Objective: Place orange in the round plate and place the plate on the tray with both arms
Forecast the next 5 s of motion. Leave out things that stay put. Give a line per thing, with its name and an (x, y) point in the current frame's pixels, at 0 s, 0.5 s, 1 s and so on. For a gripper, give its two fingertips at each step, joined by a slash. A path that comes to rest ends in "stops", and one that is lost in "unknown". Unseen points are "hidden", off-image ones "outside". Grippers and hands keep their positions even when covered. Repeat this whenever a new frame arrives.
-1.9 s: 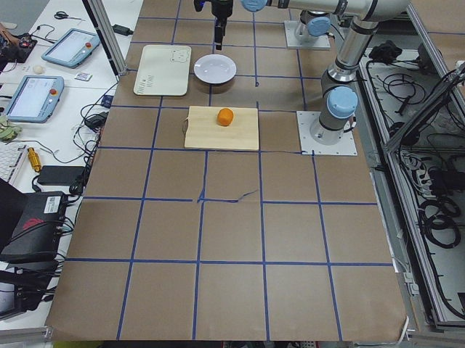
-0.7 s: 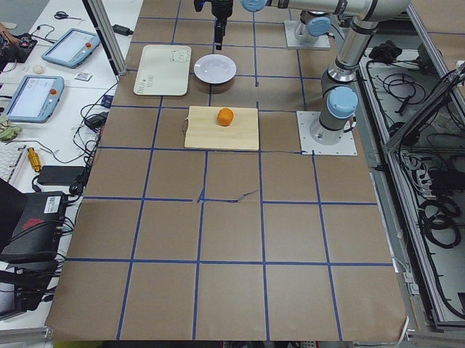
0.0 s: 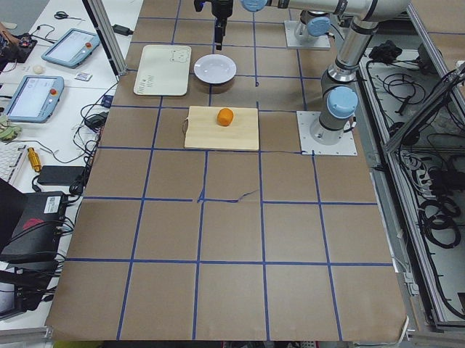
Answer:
orange: (225, 117) (225, 117) (225, 117) (225, 117) (225, 117) (225, 117) (225, 115) (221, 104) (218, 93) (215, 83) (213, 72)
robot's left gripper: (219, 50)/(222, 37) (219, 50)/(222, 37) (219, 57)/(222, 44) (224, 88)/(226, 74) (227, 105)/(228, 92) (226, 118)/(228, 105) (225, 123)/(228, 111) (223, 119)/(224, 109) (219, 97)/(219, 87) (219, 76)/(216, 68) (219, 73)/(216, 63)

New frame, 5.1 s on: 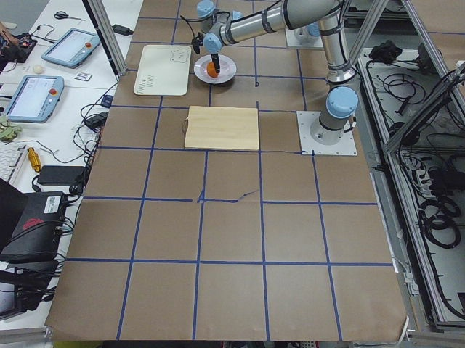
orange: (213, 70) (211, 70) (209, 70) (209, 70) (209, 70) (209, 70) (209, 70) (209, 71) (199, 67) (186, 63) (174, 64)
white round plate: (215, 69) (215, 69) (215, 69) (215, 69) (215, 69) (215, 69) (215, 69) (214, 71) (205, 66) (193, 62) (178, 62)
robot's left gripper: (219, 72)/(216, 61) (219, 65)/(220, 53) (224, 53)/(228, 42) (218, 49)/(222, 35) (208, 44)/(213, 31) (209, 43)/(213, 30) (212, 45)/(216, 32) stops
robot's right gripper: outside (203, 2)/outside (207, 32)/(211, 26) (213, 51)/(217, 48) (214, 60)/(219, 57) (216, 63)/(220, 61) (218, 66)/(221, 64) (218, 67)/(221, 66) (214, 64)/(214, 63) (196, 52)/(196, 52) (173, 53)/(173, 53)

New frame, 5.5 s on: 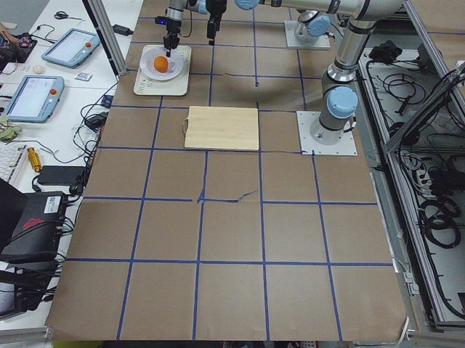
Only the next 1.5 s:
robot's right gripper: (170, 57)/(171, 57) (168, 47)/(175, 44) (180, 16)/(186, 8) outside

